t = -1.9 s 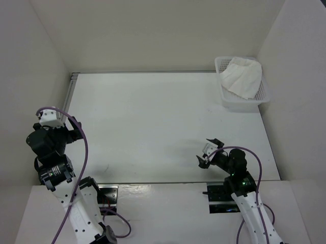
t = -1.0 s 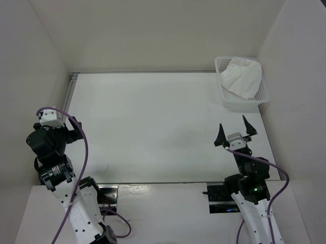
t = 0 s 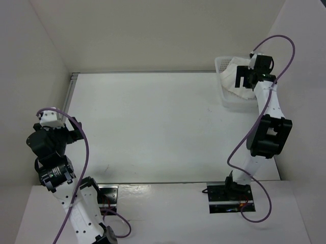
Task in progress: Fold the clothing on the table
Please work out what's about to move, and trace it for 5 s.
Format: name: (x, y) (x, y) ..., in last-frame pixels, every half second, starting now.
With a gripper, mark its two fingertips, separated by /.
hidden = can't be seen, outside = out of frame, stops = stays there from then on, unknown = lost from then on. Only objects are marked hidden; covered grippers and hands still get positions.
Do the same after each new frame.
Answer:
white pleated skirt: (241, 77) (241, 77) (240, 77) (239, 75) (236, 61) (205, 114) (188, 144) stops
robot's left gripper: (59, 126)/(79, 122) (58, 126)/(79, 122) (58, 126)/(79, 122) (57, 126)/(78, 122) (57, 127)/(78, 123) (57, 127)/(79, 123) (67, 122)/(87, 121) (100, 110)/(115, 115) (134, 121)/(145, 127) (149, 115)/(160, 118) (157, 120)/(167, 122)
robot's right gripper: (238, 84)/(256, 84) (234, 87)/(250, 89) (234, 82)/(248, 84) (241, 75)/(241, 75) (246, 46)/(246, 46) (197, 74)/(214, 69) (200, 110)/(217, 104) (180, 120)/(193, 112) (198, 114)/(214, 109) stops

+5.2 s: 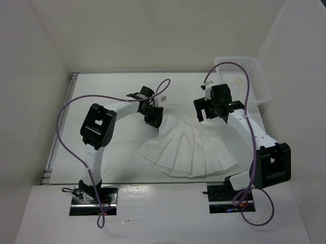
white pleated skirt: (188, 146) (176, 142) (159, 137) stops
robot's left gripper: (158, 127)/(162, 128) (138, 122)/(138, 122) (123, 116)/(133, 118) (115, 114)/(126, 114) (114, 118)/(125, 117) (113, 119)/(124, 118) (113, 119)/(124, 118) (112, 120)/(124, 119) (111, 120)/(122, 120) (113, 119)/(123, 118) (123, 103)/(133, 102)
robot's right gripper: (198, 117)/(214, 111) (198, 117)/(213, 112) (184, 115)/(198, 108) (181, 112)/(193, 106) (176, 101)/(188, 96) (175, 104)/(187, 100) (173, 108)/(185, 103) (173, 109)/(183, 104) (175, 107)/(179, 105) (179, 108)/(179, 108) (169, 98)/(169, 98)

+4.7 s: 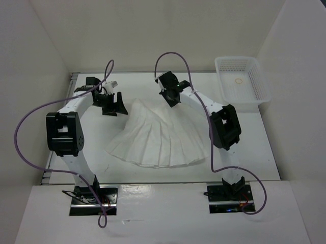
white pleated skirt: (158, 137) (158, 136) (157, 136) (157, 136) (158, 137) (159, 135) (160, 122) (163, 120) (162, 138) (160, 146) (160, 138)
robot's left gripper: (118, 115)/(128, 113) (126, 103)/(135, 102) (132, 100)/(141, 99) (134, 103)/(141, 103) (139, 104)/(146, 105) (144, 107)/(144, 107) (128, 82)/(128, 82) (124, 103)/(124, 103) (119, 119)/(119, 119) (125, 118)/(125, 118) (130, 103)/(130, 103)
robot's right gripper: (174, 103)/(174, 103) (169, 100)/(169, 100) (168, 102)/(168, 102) (169, 102)/(169, 102) (169, 102)/(169, 102) (170, 102)/(170, 102) (187, 88)/(187, 88) (193, 99)/(193, 99) (198, 114)/(198, 114) (190, 114)/(190, 114) (185, 104)/(185, 104)

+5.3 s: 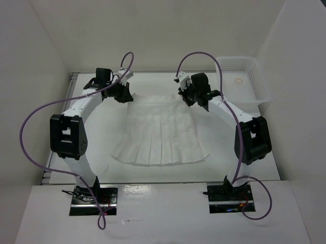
white pleated skirt: (160, 132) (162, 126) (162, 124) (162, 134) (163, 137) (164, 141) (165, 142) (164, 136) (164, 132) stops
robot's left gripper: (132, 99)/(132, 99) (133, 95)/(133, 95) (131, 96)/(131, 96) (126, 110)/(126, 110) (122, 130)/(122, 130) (124, 126)/(124, 127) (132, 107)/(132, 107) (124, 97)/(133, 103) (121, 99)/(131, 100) (124, 102)/(134, 101) (124, 103)/(134, 101)
robot's right gripper: (185, 99)/(185, 99) (184, 93)/(184, 93) (183, 91)/(183, 91) (183, 104)/(183, 104) (184, 127)/(184, 127) (183, 123)/(183, 123) (185, 102)/(185, 102) (187, 102)/(195, 94) (195, 94)/(204, 90) (198, 91)/(208, 89) (198, 96)/(207, 95)

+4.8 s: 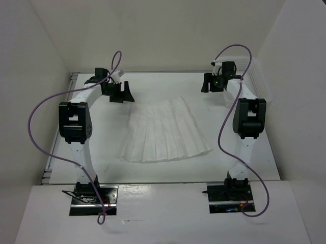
robot's left gripper: (124, 102)/(134, 101) (124, 105)/(134, 104) (124, 105)/(133, 104) (124, 106)/(133, 105) (124, 106)/(133, 105) (129, 106)/(138, 105) (133, 105)/(140, 105) stops
robot's right gripper: (201, 91)/(211, 90) (194, 97)/(202, 96) (183, 97)/(191, 95) (187, 96)/(195, 94) (189, 96)/(197, 94) (184, 96)/(192, 93) (184, 96)/(191, 94) (182, 98)/(190, 95) (180, 100)/(187, 97) (181, 100)/(186, 98) (182, 102)/(186, 100)

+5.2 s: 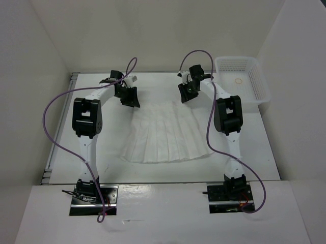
white pleated skirt: (165, 134) (165, 134) (165, 132) (161, 121) (162, 122) (163, 134) (165, 150) (167, 160) stops
robot's left gripper: (135, 106)/(140, 106) (137, 107)/(139, 107) (139, 103)/(139, 103) (138, 90)/(138, 90) (135, 95)/(135, 95) (130, 109)/(130, 109) (123, 130)/(123, 133) (118, 132)/(118, 136) (126, 128)/(128, 134) (147, 118)/(148, 123) (155, 134)/(155, 138)
robot's right gripper: (182, 102)/(186, 100) (183, 102)/(185, 102) (185, 102)/(185, 102) (185, 92)/(185, 92) (186, 90)/(186, 90) (185, 104)/(185, 104) (184, 127)/(184, 127) (177, 166)/(177, 166) (186, 151)/(186, 151) (184, 151)/(184, 151) (183, 150)/(183, 150)

